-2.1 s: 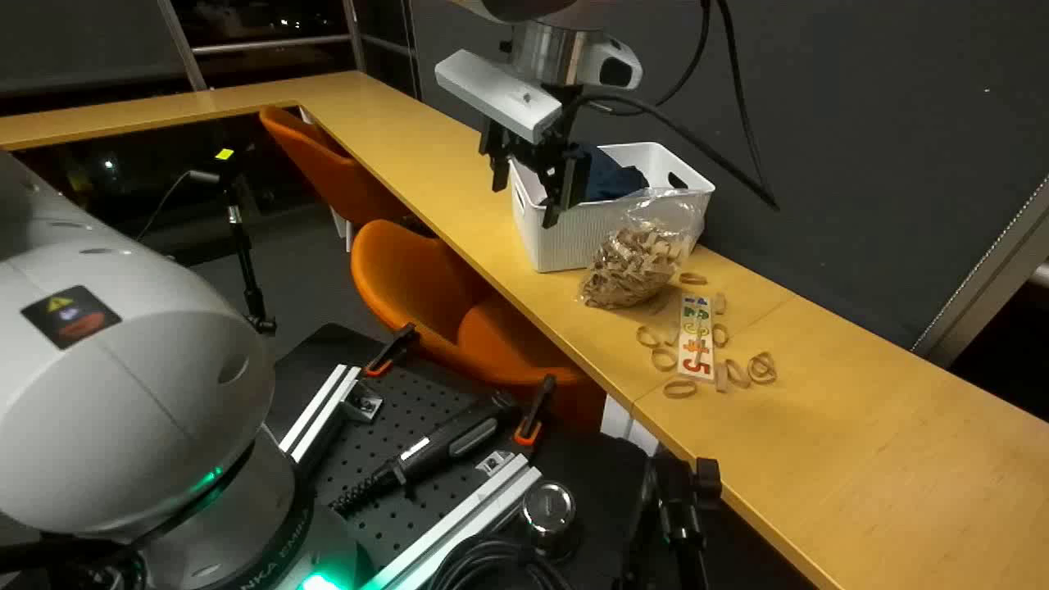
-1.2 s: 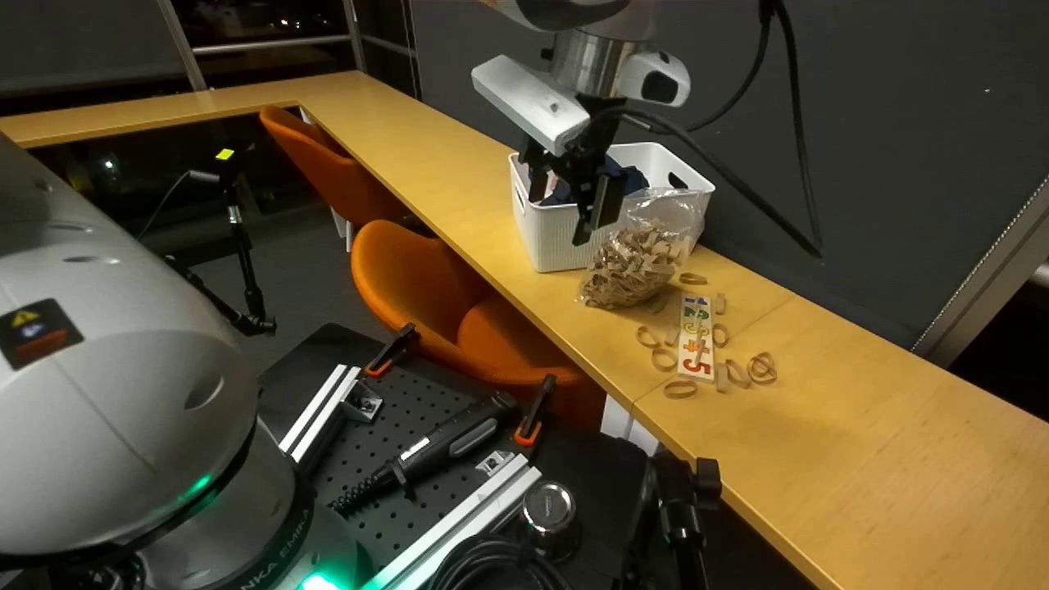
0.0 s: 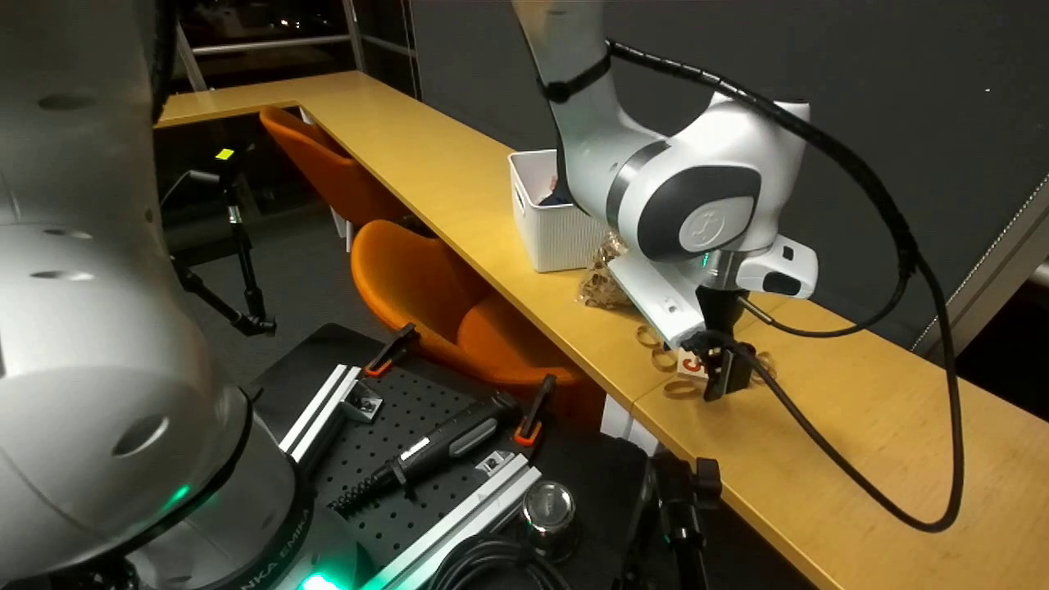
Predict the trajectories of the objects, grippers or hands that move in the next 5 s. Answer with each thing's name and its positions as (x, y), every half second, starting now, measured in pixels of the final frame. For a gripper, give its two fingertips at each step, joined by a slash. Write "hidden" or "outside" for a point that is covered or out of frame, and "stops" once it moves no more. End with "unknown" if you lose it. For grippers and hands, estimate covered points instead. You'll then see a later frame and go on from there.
tan rubber band: (647, 336) hidden hidden hidden hidden hidden hidden hidden (654, 329) (662, 274) (670, 220)
tan rubber band: (664, 357) (664, 357) (664, 357) (663, 361) (663, 364) (662, 367) (660, 362) (657, 357) (659, 332) (666, 276) (674, 221)
gripper: (710, 395)/(671, 350) (694, 373)/(666, 330) (683, 372)/(655, 330) (686, 372)/(658, 331) (668, 374)/(642, 335) (660, 375)/(635, 337) (661, 375)/(644, 346) (658, 357)/(655, 352) (665, 349)/(664, 347) (720, 305)/(719, 303) (712, 212)/(711, 211)

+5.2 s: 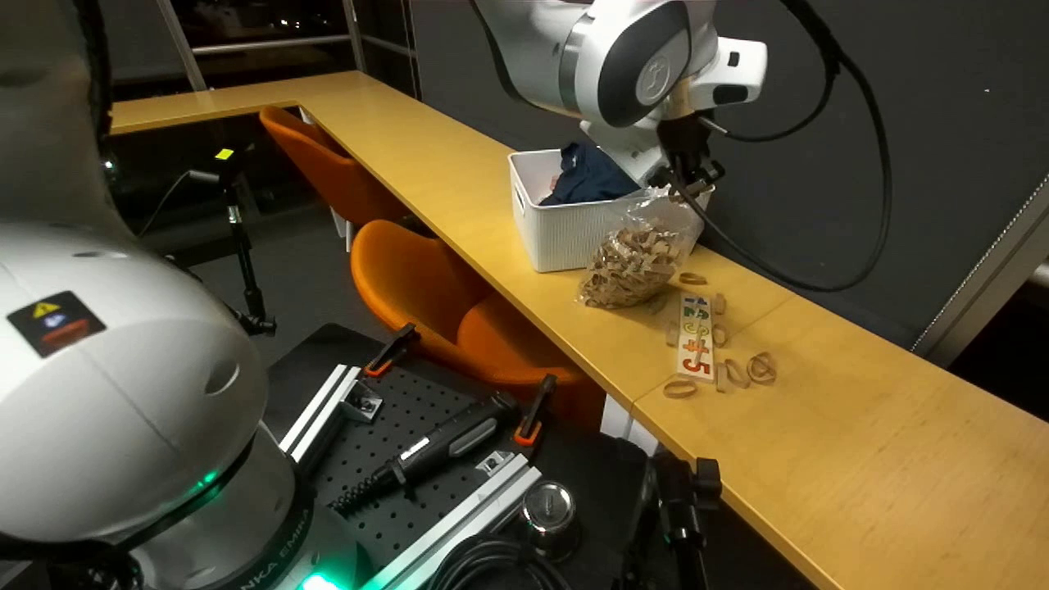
tan rubber band: (674, 198) (656, 196) (654, 233) hidden hidden hidden hidden hidden hidden hidden hidden
tan rubber band: (677, 198) (659, 196) (657, 234) hidden hidden hidden hidden hidden hidden hidden hidden
tan rubber band: (736, 372) (736, 372) (736, 372) (736, 372) (736, 372) (736, 372) (736, 372) (736, 372) (736, 371) (750, 372) (769, 375)
tan rubber band cluster: (762, 367) (762, 367) (762, 367) (762, 367) (762, 367) (762, 367) (762, 367) (762, 367) (760, 368) (769, 371) (782, 375)
gripper: (690, 197)/(689, 196) (677, 195)/(666, 186) (686, 201)/(656, 175) (719, 216)/(684, 180) (763, 307)/(733, 257) (777, 349)/(753, 301) (739, 383)/(722, 340) (734, 386)/(721, 350) (732, 373)/(727, 361) (741, 368)/(740, 367) (769, 373)/(769, 372)

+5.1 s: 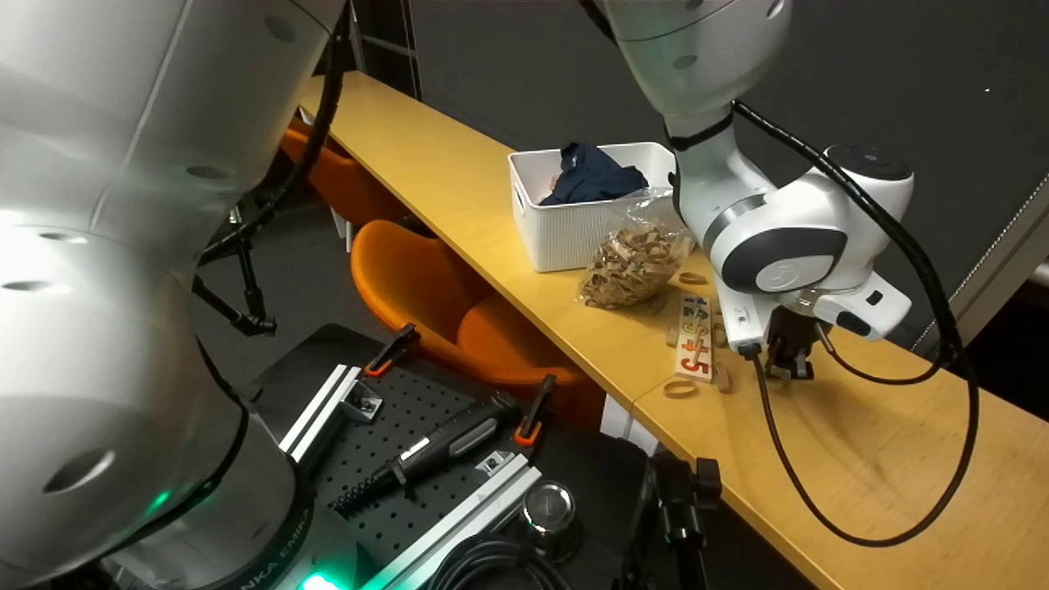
tan rubber band: (772, 375) (780, 374) (782, 375) (780, 372) (773, 366) (767, 362) (770, 355) (778, 338) (779, 295) (751, 218) (677, 185)
tan rubber band cluster: (783, 375) (794, 374) (798, 376) (792, 373) (783, 365) (779, 361) (781, 354) (788, 336) (794, 293) (765, 215) (690, 180)
gripper: (772, 375)/(771, 374) (787, 378)/(787, 377) (793, 379)/(791, 373) (787, 387)/(776, 358) (776, 373)/(765, 347) (766, 362)/(764, 357) (767, 358)/(767, 356) (775, 342)/(774, 340) (794, 304)/(793, 302) (771, 215)/(769, 213) (692, 182)/(690, 181)

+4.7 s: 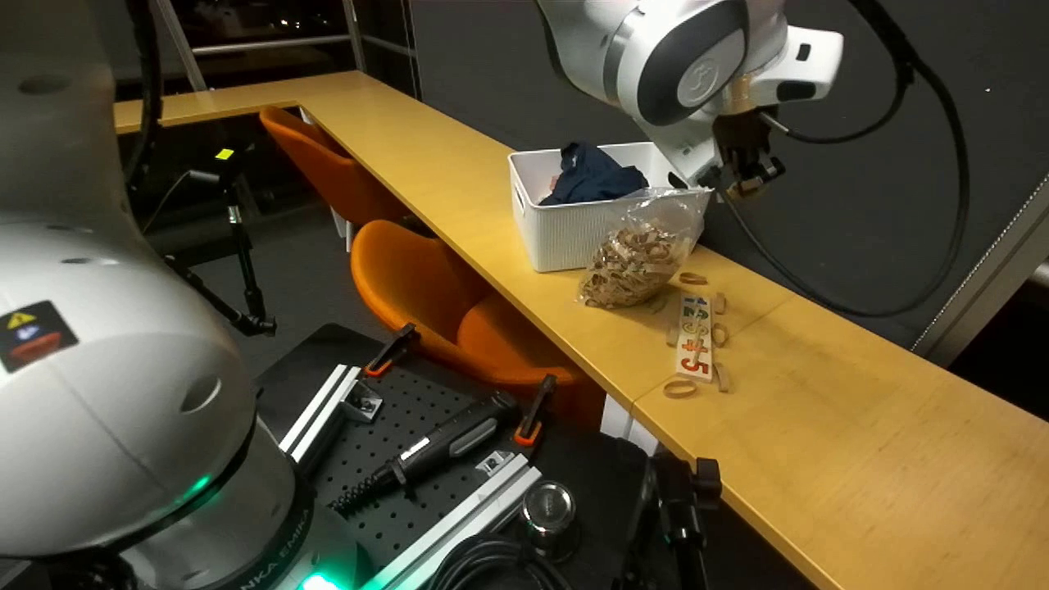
tan rubber band: (736, 190) (668, 187) (652, 193) (651, 198) hidden hidden hidden hidden hidden hidden hidden
tan rubber band cluster: (749, 185) (680, 183) (662, 190) (661, 195) hidden hidden hidden hidden hidden hidden hidden
gripper: (748, 192)/(746, 191) (673, 183)/(672, 182) (659, 194)/(657, 193) (661, 204)/(660, 203) (669, 213)/(655, 197) (688, 198)/(658, 167) (726, 188)/(694, 153) (763, 271)/(734, 224) (726, 336)/(703, 288) (712, 371)/(690, 325) (712, 392)/(689, 347)

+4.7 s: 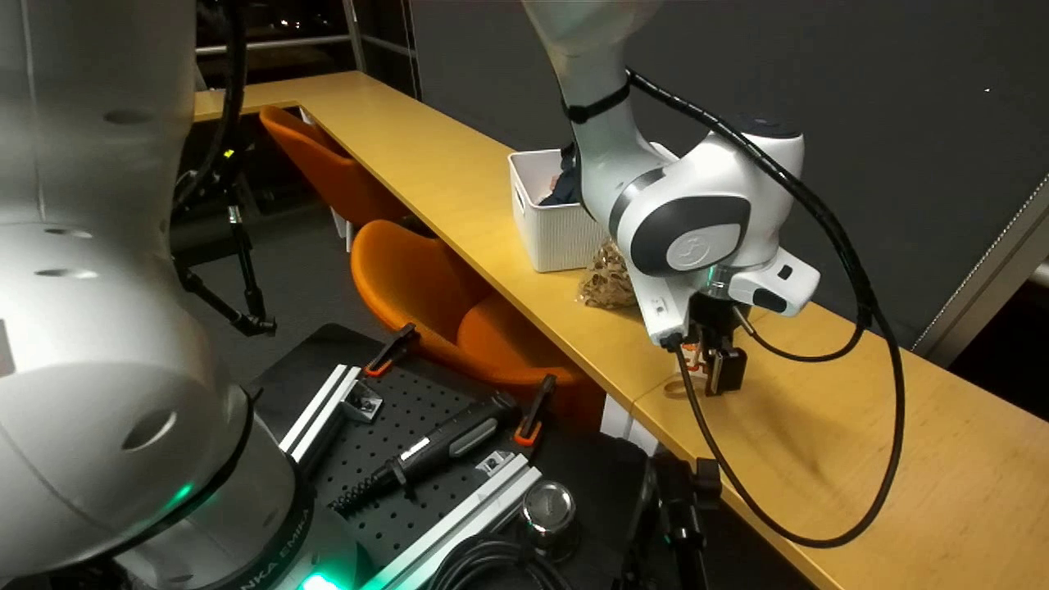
tan rubber band: (680, 388) (680, 388) (680, 388) (674, 379) (672, 361) (678, 338) (677, 327) (668, 330) (668, 340) (674, 343) (673, 347)
gripper: (712, 391)/(691, 344) (700, 385)/(678, 343) (679, 388)/(657, 348) (674, 380)/(661, 356) (670, 360)/(669, 358) (678, 336)/(678, 336) (677, 318)/(676, 318) (667, 326)/(666, 326) (674, 340)/(663, 323) (682, 349)/(659, 315) (681, 349)/(658, 315)

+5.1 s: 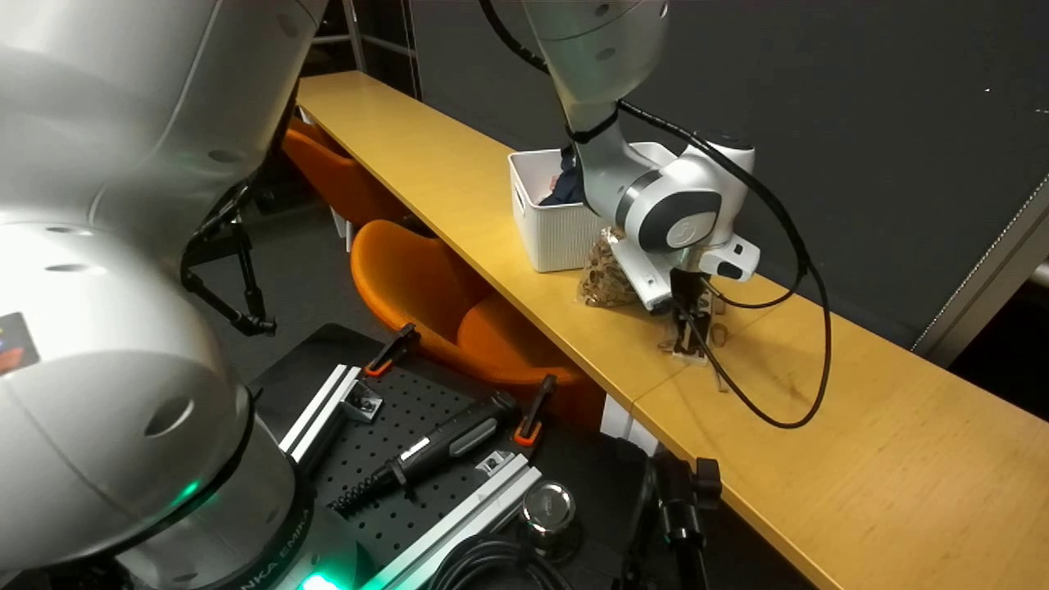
tan rubber band: (672, 347) (668, 350) (666, 352) (664, 354) (665, 353) (665, 352) (663, 350) (656, 340) stops
gripper: (679, 350)/(656, 316) (674, 353)/(652, 318) (670, 349)/(648, 314) (666, 355)/(648, 319) (674, 368)/(659, 330) (677, 366)/(664, 328) (669, 357)/(657, 319) (659, 347)/(647, 311) stops

